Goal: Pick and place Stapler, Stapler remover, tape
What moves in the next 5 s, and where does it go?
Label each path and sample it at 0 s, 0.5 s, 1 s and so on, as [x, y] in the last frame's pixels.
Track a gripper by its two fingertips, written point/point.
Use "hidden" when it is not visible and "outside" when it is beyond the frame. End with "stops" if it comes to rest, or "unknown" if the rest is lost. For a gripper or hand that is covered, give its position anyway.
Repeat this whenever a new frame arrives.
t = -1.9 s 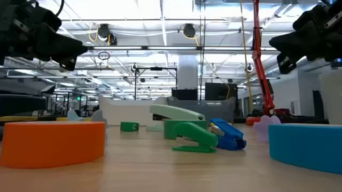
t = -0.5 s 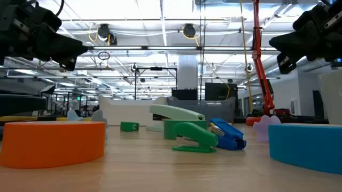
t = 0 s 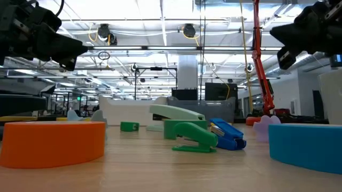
robot's left gripper: [87, 49]/[82, 45] [87, 47]/[82, 42] [93, 15]/[90, 9] [103, 30]/[103, 23] [74, 60]/[81, 54] [10, 73]/[25, 69] outside outside outside/[5, 57] outside outside
robot's right gripper: [273, 39]/[272, 41] [265, 41]/[265, 43] [265, 41]/[265, 43] [266, 41]/[265, 43] [266, 41]/[265, 43] [266, 42]/[265, 43] [265, 42]/[265, 43] [265, 44]/[265, 45] [265, 44]/[265, 45] [265, 44]/[264, 46] [263, 47]/[262, 48]

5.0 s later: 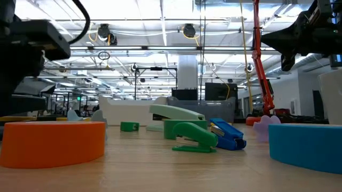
black stapler: [15, 109] [13, 109] [6, 100] [41, 74] [83, 55] [117, 57] [127, 71] [137, 86] [137, 96] [136, 101] [136, 105]
robot's left gripper: outside outside outside outside/[18, 66] [86, 68]/[96, 63] [121, 65]/[126, 63] [132, 83]/[132, 85] [131, 91]/[129, 93] [127, 105]/[124, 107] [127, 108]/[125, 110] [125, 113]/[123, 116]

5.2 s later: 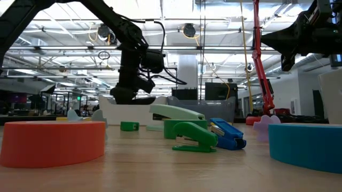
robot's left gripper: [125, 113]/[123, 116] [128, 111]/[124, 115] [123, 104]/[120, 108] [125, 100]/[124, 103] [133, 103]/[131, 105] [132, 109]/[130, 112] [137, 104]/[136, 108] [116, 83]/[116, 81] [100, 88]/[104, 87] [106, 98]/[111, 98] [104, 102]/[109, 102]

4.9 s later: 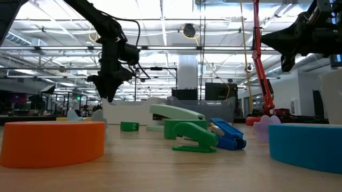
white plastic bin: [135, 112] [132, 112] [129, 112] [131, 111] [130, 111] [134, 111] [129, 112] stops
robot's left gripper: [104, 102]/[109, 102] [109, 102]/[109, 102] [101, 101]/[101, 101] [103, 101]/[103, 101] [100, 100]/[101, 100] [102, 100]/[102, 100] [96, 99]/[98, 99] [96, 98]/[99, 99] [93, 95]/[104, 98] [127, 63]/[138, 56] [171, 62]/[170, 56]

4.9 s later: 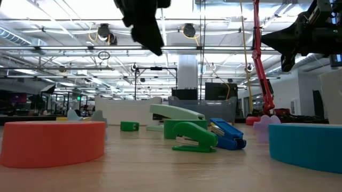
pale green stapler: [176, 119] [176, 119] [176, 119] [177, 104] [179, 89] [156, 76] [132, 81] [126, 97] [126, 97] [125, 99] [125, 102]
robot's left gripper: [163, 56]/[164, 49] [183, 93]/[179, 94] [189, 106]/[183, 107] [185, 122]/[179, 124] [190, 97]/[188, 97] [153, 67]/[152, 66] [137, 87]/[136, 87] [130, 102]/[129, 102] [132, 102]/[130, 102] [127, 99]/[124, 98] [126, 103]/[123, 102]

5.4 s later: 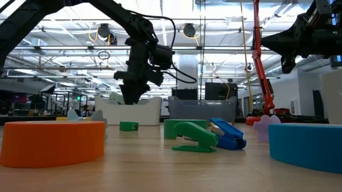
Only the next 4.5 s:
robot's left gripper: [130, 110]/[127, 110] [137, 111]/[135, 111] [136, 110]/[132, 110] [139, 72]/[139, 66] [145, 69]/[133, 66] [143, 90]/[126, 92] [141, 109]/[121, 111] [140, 117]/[121, 120] [140, 130]/[120, 135] [139, 129]/[130, 131]

